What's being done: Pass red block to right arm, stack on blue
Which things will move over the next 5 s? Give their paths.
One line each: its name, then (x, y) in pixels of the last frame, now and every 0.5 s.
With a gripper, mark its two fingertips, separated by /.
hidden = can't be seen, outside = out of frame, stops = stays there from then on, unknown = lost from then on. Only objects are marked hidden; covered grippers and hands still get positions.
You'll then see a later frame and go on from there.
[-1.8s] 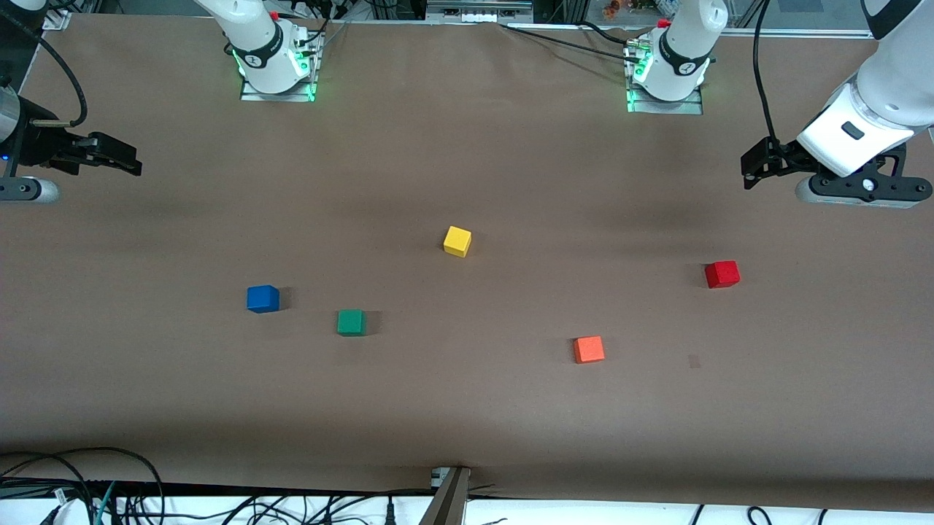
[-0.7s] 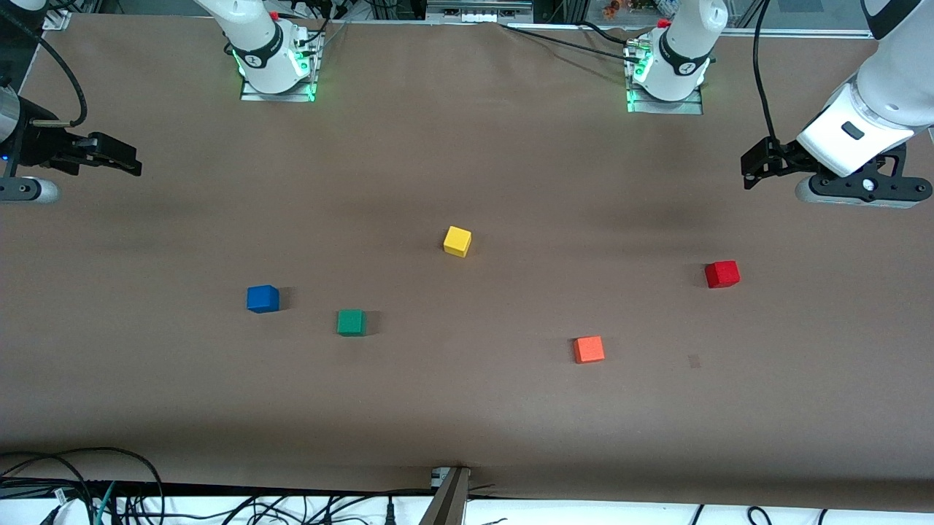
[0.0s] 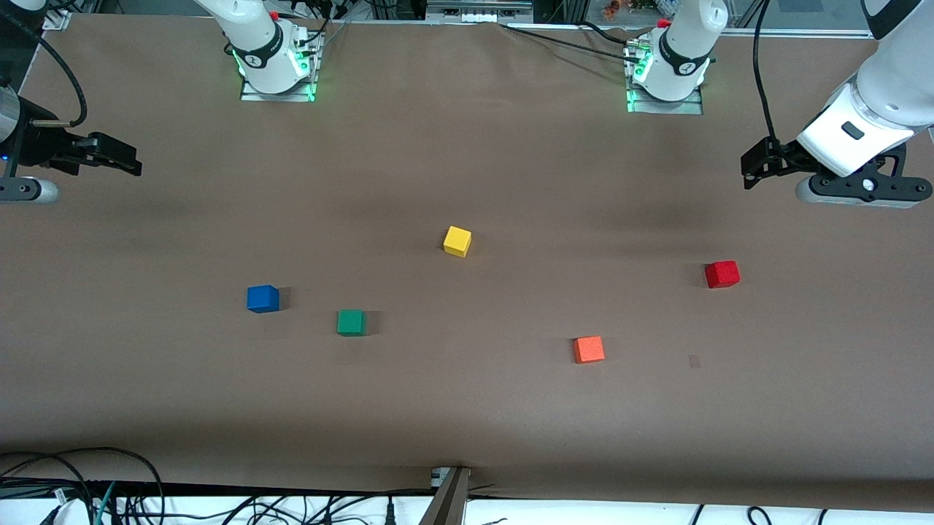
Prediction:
red block: (722, 274) (722, 274) (722, 274) (722, 274) (722, 274) (722, 274) (723, 276) (721, 279) (708, 284) (666, 283) (588, 272)
robot's left gripper: (747, 183)/(808, 188) (745, 189)/(804, 193) (754, 248)/(804, 246) (730, 265)/(773, 264) (712, 269)/(751, 268) (705, 271)/(742, 270) (708, 272)/(731, 271) (710, 277)/(732, 277) (713, 282)/(738, 288) (671, 269)/(691, 284) (587, 252)/(596, 275)
robot's right gripper: (80, 170)/(137, 170) (81, 170)/(138, 170) (81, 170)/(138, 171) (79, 170)/(136, 171) (79, 171)/(136, 172) (79, 171)/(136, 172) (79, 172)/(136, 173) (83, 176)/(139, 177) (101, 188)/(154, 188) (152, 199)/(196, 196) (246, 219)/(269, 217)

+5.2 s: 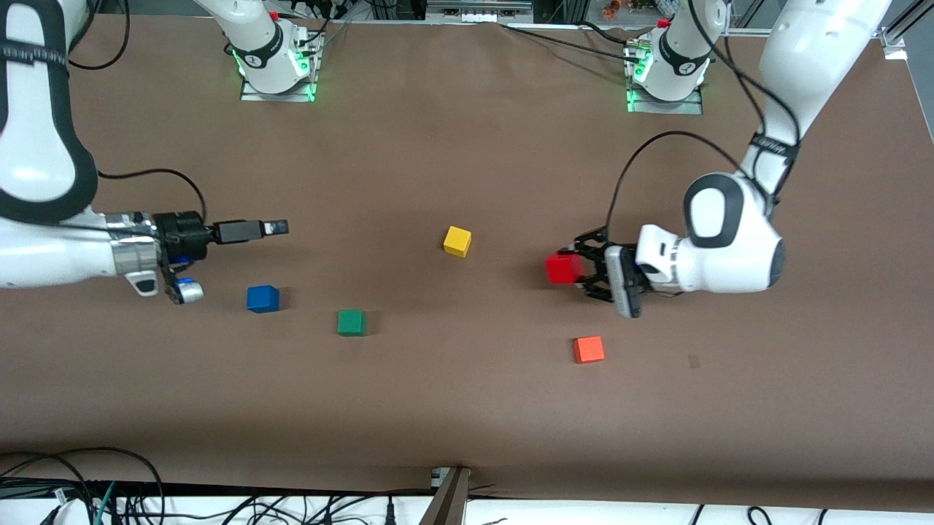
red block: (563, 268) (493, 252) (447, 250) (437, 257) (426, 262) (424, 263) (421, 265) (402, 274) (358, 285) (299, 293) (242, 299)
robot's left gripper: (561, 253)/(566, 277) (481, 230)/(480, 257) (445, 238)/(446, 265) (435, 247)/(436, 274) (423, 252)/(424, 279) (421, 253)/(422, 280) (421, 250)/(423, 283) (433, 248)/(435, 296) (509, 254)/(508, 305) (550, 248)/(557, 297) (590, 249)/(607, 291)
robot's right gripper: (270, 227)/(287, 225) (334, 260)/(338, 257) (392, 269)/(391, 266) (411, 261)/(406, 260) (426, 254)/(421, 252) (431, 255)/(428, 253) (430, 256)/(427, 254) (415, 267)/(412, 264) (359, 280)/(364, 273) (290, 290)/(305, 281) (231, 297)/(253, 288)

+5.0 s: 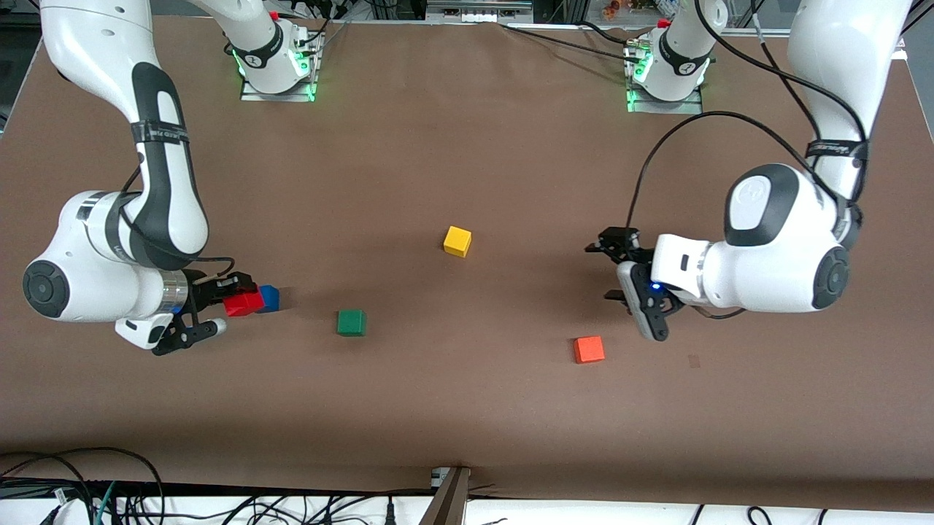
robot's left gripper: (589, 249)/(606, 291) (617, 242)/(648, 274) (707, 218)/(759, 233) (741, 204)/(797, 204) (747, 197)/(803, 195) (746, 196)/(802, 195) (739, 195)/(795, 194) stops
robot's right gripper: (231, 297)/(253, 288) (222, 294)/(248, 290) (228, 290)/(253, 288) (238, 286)/(262, 284) (239, 283)/(263, 281) (239, 283)/(263, 280) (239, 285)/(263, 282) (234, 285)/(266, 282) (223, 289)/(264, 285) (195, 281)/(238, 277) (151, 247)/(200, 243)

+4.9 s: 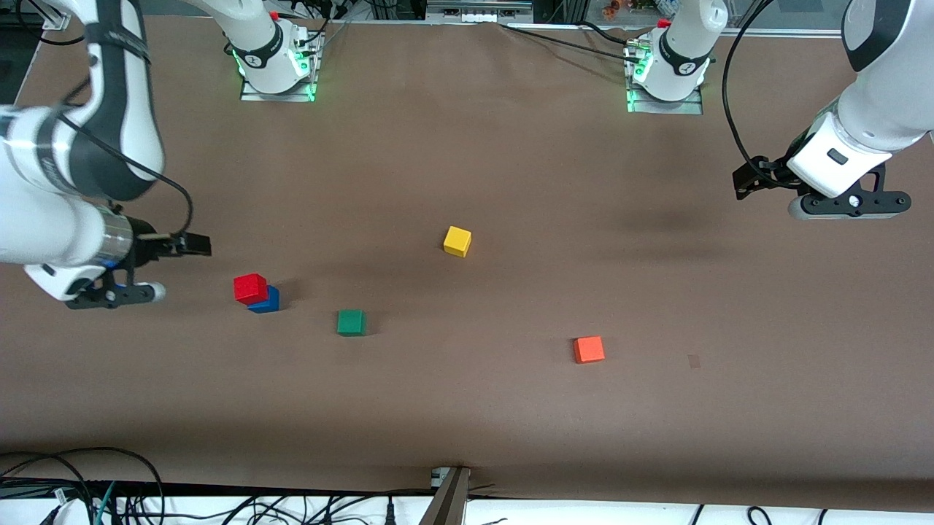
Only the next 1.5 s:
robot's right gripper: (158, 254)/(207, 250) (103, 223)/(158, 216) (40, 164)/(102, 157) (42, 138)/(103, 134)

